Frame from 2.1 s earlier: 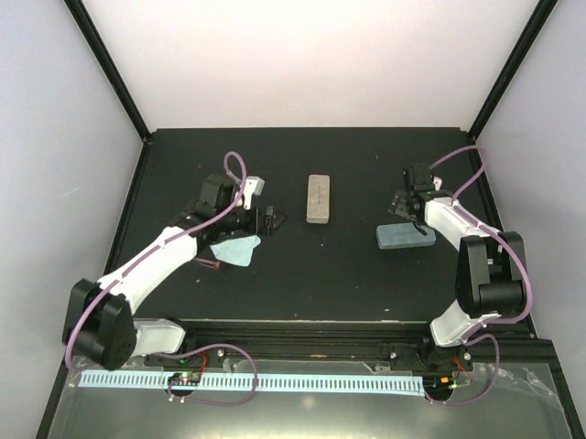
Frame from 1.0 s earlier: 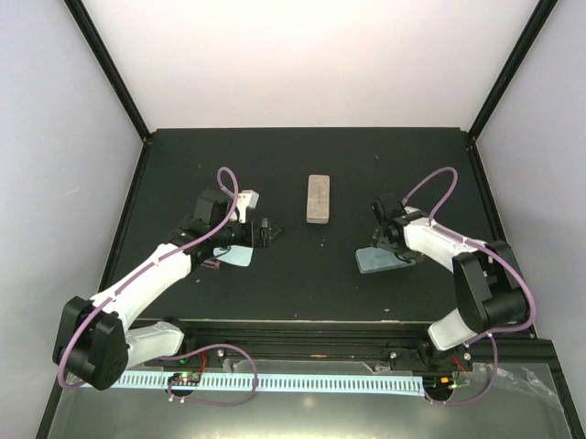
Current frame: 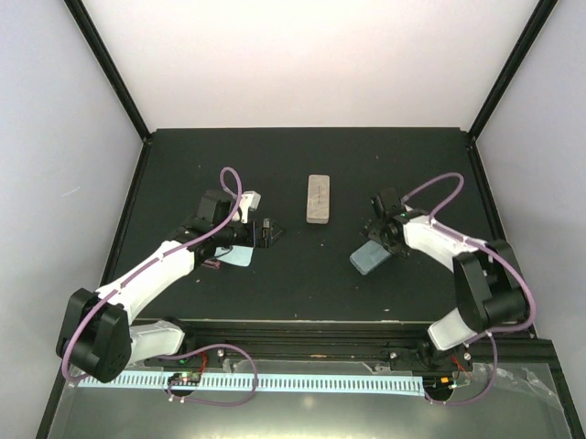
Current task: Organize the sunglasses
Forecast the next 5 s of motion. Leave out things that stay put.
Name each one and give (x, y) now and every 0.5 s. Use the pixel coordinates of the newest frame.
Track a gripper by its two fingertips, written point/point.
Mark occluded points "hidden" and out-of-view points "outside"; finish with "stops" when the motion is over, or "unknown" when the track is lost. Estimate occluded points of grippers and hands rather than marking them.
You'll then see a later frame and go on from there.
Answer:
blue-gray glasses case with green lining: (377, 252) (369, 253) (370, 255) (346, 240) (306, 218) (305, 210) (311, 209) (314, 224) (316, 247) stops
robot's left gripper: (260, 229)/(285, 231) (261, 231)/(286, 232) (265, 234)/(289, 235) (271, 233)/(293, 232) (289, 207)/(300, 203) (293, 196)/(299, 194) (288, 193)/(296, 193) (276, 204)/(295, 203) (256, 221)/(282, 221) (257, 225)/(283, 225) (252, 225)/(279, 227)
robot's right gripper: (371, 232)/(399, 249) (351, 234)/(378, 238) (360, 254)/(382, 253) (333, 239)/(353, 239) (299, 217)/(307, 220) (304, 206)/(306, 213) (320, 196)/(321, 205) (314, 202)/(321, 209) (310, 238)/(323, 242) (313, 240)/(330, 242) (318, 234)/(338, 233)

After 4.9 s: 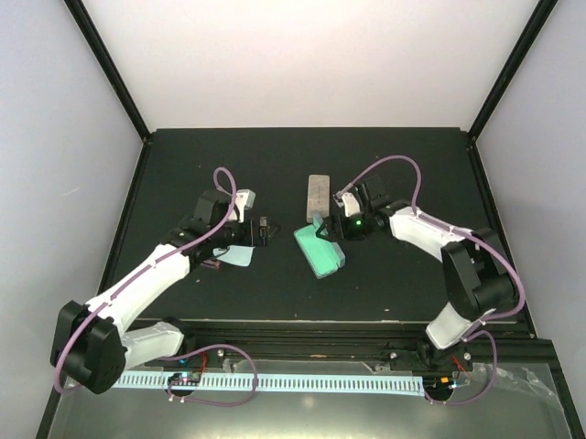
blue-gray glasses case with green lining: (320, 247) (320, 247) (320, 245) (322, 242) (327, 231) stops
light blue cleaning cloth: (235, 251) (235, 251) (235, 251) (235, 251) (235, 251) (235, 251) (235, 251) (231, 252) (245, 263) (288, 286) (290, 286)
robot's left gripper: (253, 227)/(280, 228) (246, 223)/(272, 229) (234, 236)/(260, 242) (230, 241)/(257, 246) (233, 247)/(260, 250) (221, 246)/(250, 247) (188, 234)/(222, 231) (167, 237)/(203, 232) (179, 240)/(214, 236) (241, 261)/(263, 261) (262, 294)/(278, 291)
robot's right gripper: (317, 235)/(336, 234) (301, 248)/(322, 240) (292, 280)/(309, 275) (304, 273)/(321, 270) (303, 258)/(324, 254) (301, 257)/(321, 252) (250, 260)/(265, 253) (240, 260)/(245, 257) (264, 263)/(264, 263) (310, 287)/(310, 287) (307, 289)/(307, 289)

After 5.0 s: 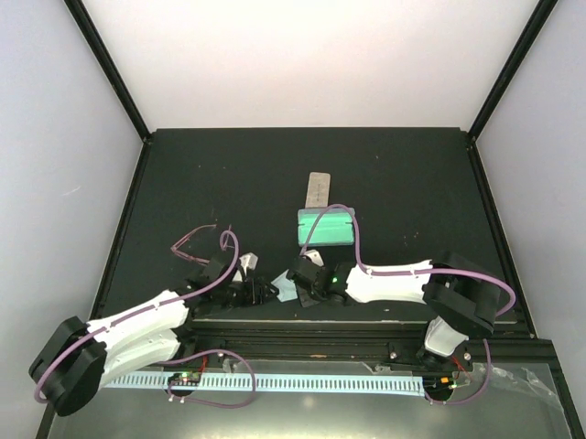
light blue cleaning cloth: (290, 286) (291, 286) (292, 281) (290, 249) (294, 283) (296, 287) (300, 285) (306, 280) stops
robot's left gripper: (262, 295)/(278, 291) (272, 293)/(282, 289) (278, 288)/(279, 288) (282, 247)/(283, 246) (274, 296)/(277, 295) (264, 289)/(274, 287) (269, 280)/(277, 279) (281, 283)/(287, 283) (305, 283)/(310, 283) (296, 302)/(300, 303) (279, 290)/(286, 291)
robot's right gripper: (307, 289)/(307, 289) (307, 291)/(307, 291) (307, 288)/(307, 288) (305, 253)/(305, 253) (315, 294)/(315, 294) (312, 289)/(322, 286) (309, 272)/(317, 269) (325, 263)/(332, 261) (327, 271)/(330, 271) (326, 287)/(328, 287) (328, 285)/(333, 284)

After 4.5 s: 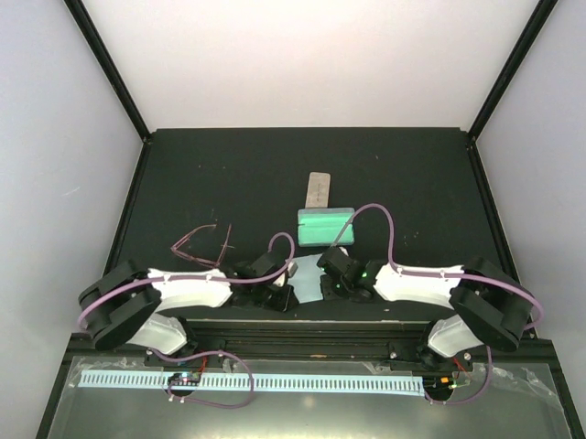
robot's left gripper: (294, 303)/(297, 303) (280, 289)/(287, 290) (287, 286)/(295, 287) (286, 286)/(294, 286) (283, 275)/(295, 275) (279, 265)/(290, 265) (289, 260)/(297, 260) (296, 260)/(297, 260) (297, 254)/(298, 254) (294, 269)/(295, 270) (294, 269)/(295, 269)
robot's right gripper: (326, 288)/(329, 288) (327, 282)/(333, 281) (335, 288)/(341, 287) (336, 293)/(336, 293) (340, 290)/(350, 288) (334, 264)/(343, 262) (333, 262)/(336, 261) (333, 261)/(333, 261) (332, 255)/(332, 255) (337, 265)/(337, 265) (337, 269)/(337, 269)

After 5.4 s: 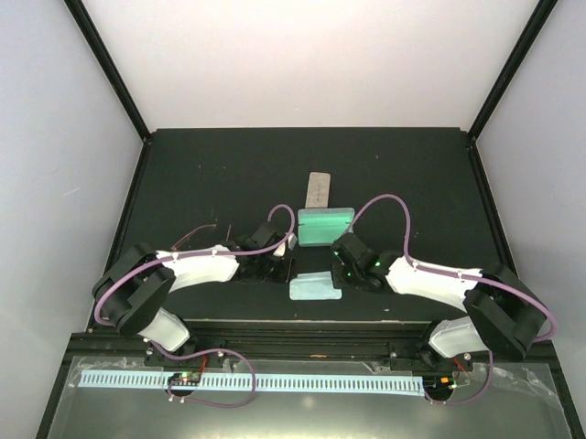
robot's left gripper: (295, 274)/(296, 274) (295, 275)/(296, 275) (291, 281)/(297, 282) (293, 273)/(299, 274) (299, 272)/(303, 272) (302, 272)/(306, 272) (301, 289)/(303, 289) (302, 281)/(304, 281) (297, 278)/(299, 278) (284, 279)/(293, 280) (286, 287)/(295, 288)
robot's right gripper: (338, 273)/(338, 273) (338, 278)/(338, 278) (338, 287)/(344, 287) (332, 276)/(337, 275) (321, 282)/(323, 282) (319, 286)/(321, 285) (328, 291)/(331, 290) (327, 275)/(330, 275) (331, 277)/(335, 277) (345, 273)/(355, 273) (335, 286)/(343, 285)

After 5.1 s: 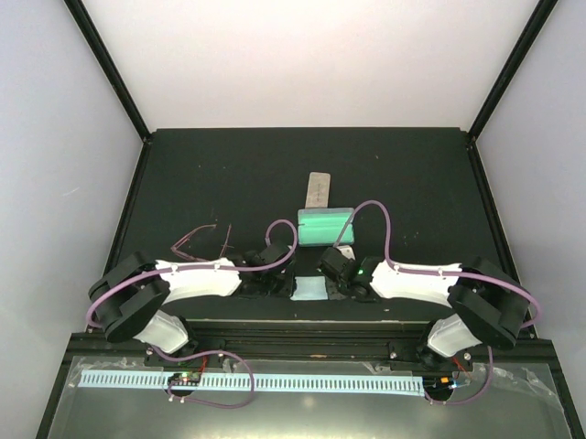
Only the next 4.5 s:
light blue cleaning cloth: (315, 288) (315, 288) (315, 288) (316, 280) (322, 246) (325, 235) stops
robot's left gripper: (288, 287)/(295, 287) (292, 287)/(295, 287) (295, 286)/(296, 286) (295, 276)/(296, 276) (301, 239)/(302, 239) (307, 226)/(308, 226) (307, 229)/(308, 229) (302, 232)/(308, 231) (313, 228)/(315, 228) (311, 230)/(312, 230)
robot's right gripper: (334, 286)/(341, 285) (335, 285)/(335, 285) (335, 285)/(335, 285) (336, 273)/(336, 273) (343, 241)/(343, 241) (346, 227)/(346, 227) (346, 229)/(346, 229) (344, 231)/(349, 231) (338, 228)/(341, 228) (339, 230)/(342, 230)

